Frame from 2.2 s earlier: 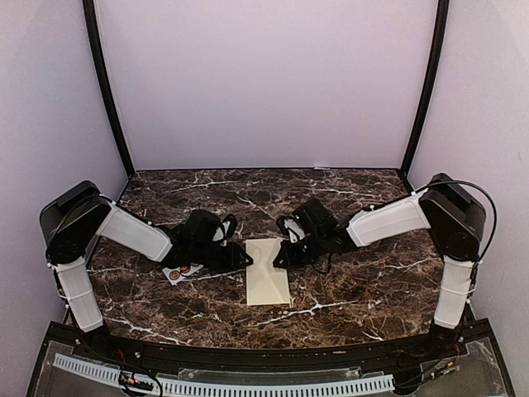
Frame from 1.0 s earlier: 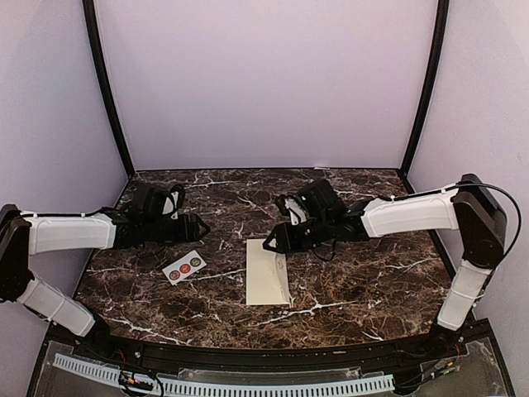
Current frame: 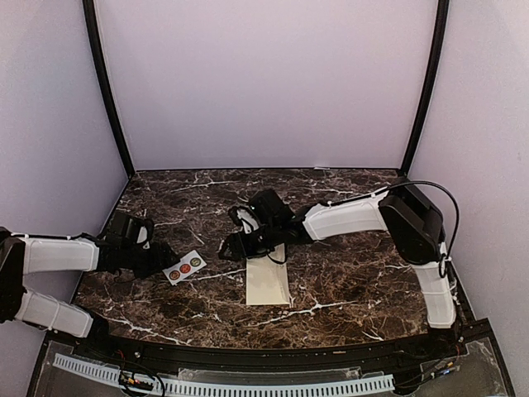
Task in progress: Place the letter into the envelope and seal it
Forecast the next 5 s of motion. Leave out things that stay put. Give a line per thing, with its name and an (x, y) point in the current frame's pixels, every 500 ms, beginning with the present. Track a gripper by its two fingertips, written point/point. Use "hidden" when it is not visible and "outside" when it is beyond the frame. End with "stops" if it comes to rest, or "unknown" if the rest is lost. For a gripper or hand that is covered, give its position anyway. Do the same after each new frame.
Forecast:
white sticker sheet: (184, 267) (192, 264) (199, 261) (203, 260) (208, 259) (215, 261) (221, 231) (244, 222) stops
round orange-brown seal sticker: (174, 275) (182, 271) (190, 267) (193, 267) (197, 269) (205, 272) (211, 243) (234, 235) stops
robot's left gripper: (161, 268)/(179, 259) (173, 265)/(188, 257) (181, 264)/(195, 257) (186, 264)/(199, 258) (188, 265)/(199, 259) (175, 254)/(191, 247) (181, 229)/(193, 226) (211, 238)/(217, 243) (225, 238)/(229, 242) (231, 234)/(231, 234) (229, 226)/(229, 226)
robot's right gripper: (220, 257)/(236, 255) (212, 259)/(227, 258) (204, 256)/(218, 256) (201, 259)/(214, 259) (204, 263)/(212, 263) (212, 265)/(217, 265) (220, 235)/(225, 234) (244, 225)/(248, 224) (244, 226)/(248, 225) (244, 227)/(248, 226) (263, 201)/(276, 199)

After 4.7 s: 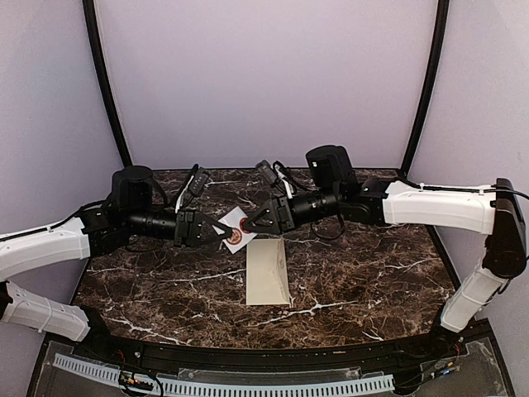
white sticker sheet: (245, 222) (244, 218) (243, 214) (241, 214) (240, 214) (242, 208) (246, 200) (249, 198) (251, 196) stops
round orange-brown seal sticker: (234, 237) (239, 231) (243, 226) (245, 225) (243, 225) (239, 221) (234, 217) (235, 216) (236, 214) stops
robot's left gripper: (231, 233)/(231, 233) (234, 215)/(234, 215) (245, 217)/(245, 217) (242, 220)/(242, 220) (241, 220)/(241, 220) (236, 216)/(235, 216) (230, 214)/(230, 214) (232, 214)/(231, 216) (236, 214)/(234, 215) stops
robot's right gripper: (244, 226)/(250, 224) (270, 191)/(281, 188) (249, 215)/(256, 211) (245, 215)/(250, 212) (243, 217)/(246, 214) (254, 214)/(263, 209) (256, 205)/(262, 199) (255, 196)/(255, 195) (256, 191)/(256, 191) (249, 205)/(250, 203) (248, 206)/(248, 206)

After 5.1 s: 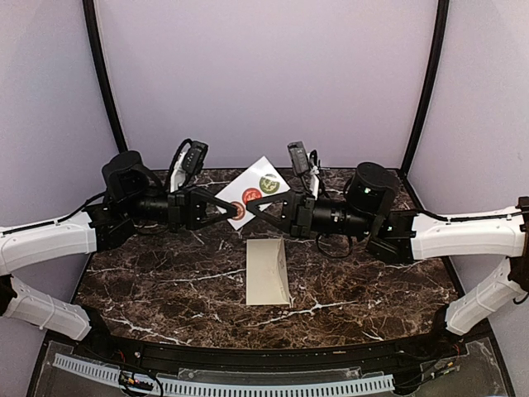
white sticker sheet: (252, 194) (250, 192) (250, 192) (249, 192) (249, 192) (250, 191) (250, 191) (243, 189) (245, 193) (247, 197) (249, 199)
robot's right gripper: (247, 206)/(247, 206) (243, 206)/(243, 206) (243, 205)/(243, 205) (241, 206)/(241, 206) (241, 204)/(241, 204) (244, 203)/(244, 203) (248, 202)/(251, 201) (280, 195)/(289, 194) (247, 213)/(254, 211) (244, 213)/(251, 211) (243, 212)/(250, 211)

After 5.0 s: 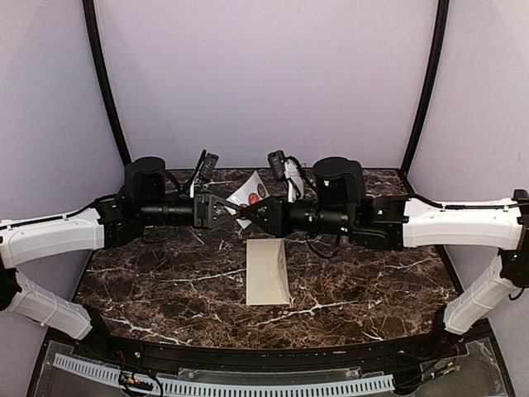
white sticker sheet: (249, 199) (251, 201) (250, 203) (250, 204) (248, 205) (246, 205) (246, 205) (245, 207) (243, 211) (240, 217) (242, 218)
round orange-brown seal sticker: (242, 213) (244, 214) (245, 216) (246, 217) (246, 217) (245, 216) (244, 216) (242, 217) (240, 220) (238, 227) (237, 230)
robot's left gripper: (244, 213)/(244, 213) (245, 214)/(245, 214) (245, 216)/(246, 216) (245, 217)/(245, 216) (245, 216)/(246, 216) (246, 216)/(246, 216) (246, 216)/(246, 216) (239, 214)/(249, 212) (224, 198)/(238, 195) (233, 206)/(239, 204) (237, 208)/(238, 208)
robot's right gripper: (243, 212)/(250, 211) (244, 213)/(247, 212) (245, 210)/(250, 208) (248, 211)/(255, 210) (248, 212)/(253, 211) (248, 213)/(250, 212) (249, 213)/(249, 213) (247, 212)/(247, 212) (246, 219)/(246, 219) (243, 225)/(243, 225) (241, 227)/(241, 227)

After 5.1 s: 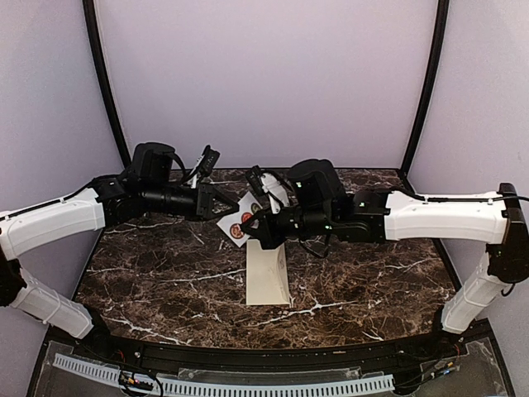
white sticker sheet: (243, 218) (241, 219) (241, 221) (241, 222) (241, 222) (241, 222) (241, 222) (241, 222) (238, 222) (231, 223) (195, 249)
round orange-brown seal sticker: (236, 231) (236, 230) (235, 233) (233, 235) (234, 236) (233, 237) (233, 236) (232, 236) (231, 237) (225, 242) (238, 229)
robot's left gripper: (238, 208)/(238, 208) (236, 208)/(236, 208) (234, 207)/(235, 207) (235, 212)/(235, 212) (237, 214)/(237, 213) (237, 214)/(237, 214) (237, 214)/(237, 214) (237, 214)/(237, 214) (232, 213)/(232, 213) (227, 215)/(228, 215) (191, 245)/(191, 244)
robot's right gripper: (241, 228)/(241, 228) (236, 228)/(236, 228) (232, 229)/(232, 229) (234, 224)/(244, 219) (234, 228)/(242, 225) (233, 233)/(239, 231) (235, 233)/(238, 232) (236, 233)/(236, 233) (229, 238)/(229, 238) (226, 241)/(226, 241) (241, 223)/(241, 223)

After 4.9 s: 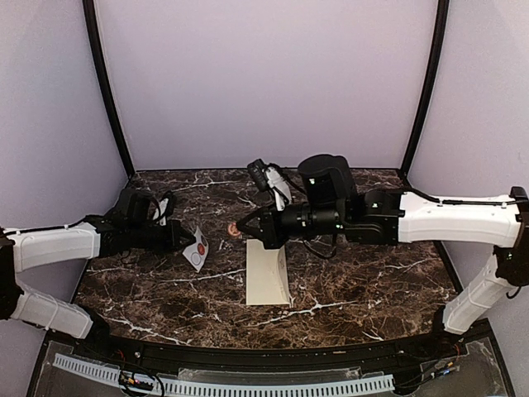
cream envelope: (268, 271) (268, 271) (268, 271) (268, 271) (268, 271) (265, 272) (251, 279) (233, 289) stops
white sticker sheet: (196, 249) (191, 251) (191, 263) stops
round orange-brown seal sticker: (234, 229) (266, 231) (292, 226) (304, 227) (311, 224) (309, 225) (308, 225) (301, 233) stops
robot's left gripper: (195, 240)/(195, 240) (175, 244)/(185, 238) (160, 230)/(174, 223) (241, 217)/(251, 215) (291, 244)/(299, 244) (282, 257)/(290, 259) (265, 267)/(273, 268) (250, 268)/(258, 268) (225, 261)/(240, 259) (210, 267)/(230, 262) (217, 268)/(236, 264)
robot's right gripper: (238, 226)/(238, 226) (271, 228)/(271, 228) (297, 223)/(297, 223) (310, 224)/(310, 224) (316, 221)/(316, 221) (315, 222)/(315, 222) (314, 222)/(314, 222) (306, 231)/(306, 231) stops

